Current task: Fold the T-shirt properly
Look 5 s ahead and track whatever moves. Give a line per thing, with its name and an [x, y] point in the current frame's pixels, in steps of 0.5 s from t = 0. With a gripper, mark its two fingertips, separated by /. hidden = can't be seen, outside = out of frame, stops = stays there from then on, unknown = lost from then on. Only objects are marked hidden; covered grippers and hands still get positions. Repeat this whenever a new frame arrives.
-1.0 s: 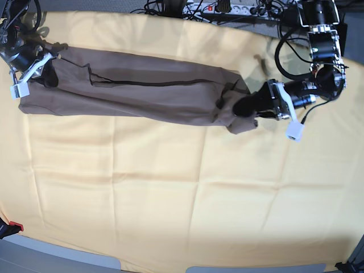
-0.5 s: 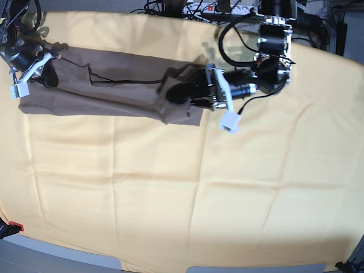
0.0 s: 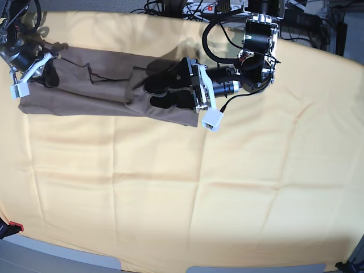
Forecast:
dark grey T-shirt: [110, 85] [111, 85] [113, 81] [110, 82] [96, 85] [82, 88] [89, 88] [113, 88] [127, 90] [131, 89] [131, 89]
robot's left gripper: [154, 103]/[148, 90] [175, 113]/[175, 113] [249, 128]/[249, 128] [275, 131]/[275, 131] [275, 131]/[275, 131] [275, 131]/[275, 131] [275, 132]/[275, 131] [275, 131]/[274, 131] [275, 131]/[275, 131] [275, 129]/[275, 129] [246, 116]/[246, 116]
robot's right gripper: [60, 78]/[58, 79] [63, 84]/[56, 86] [29, 102]/[14, 101] [43, 78]/[35, 76] [37, 81]/[36, 80] [9, 96]/[7, 96] [37, 101]/[34, 102] [104, 93]/[102, 95] [152, 87]/[144, 97] [152, 86]/[133, 111] [110, 113]/[109, 114]

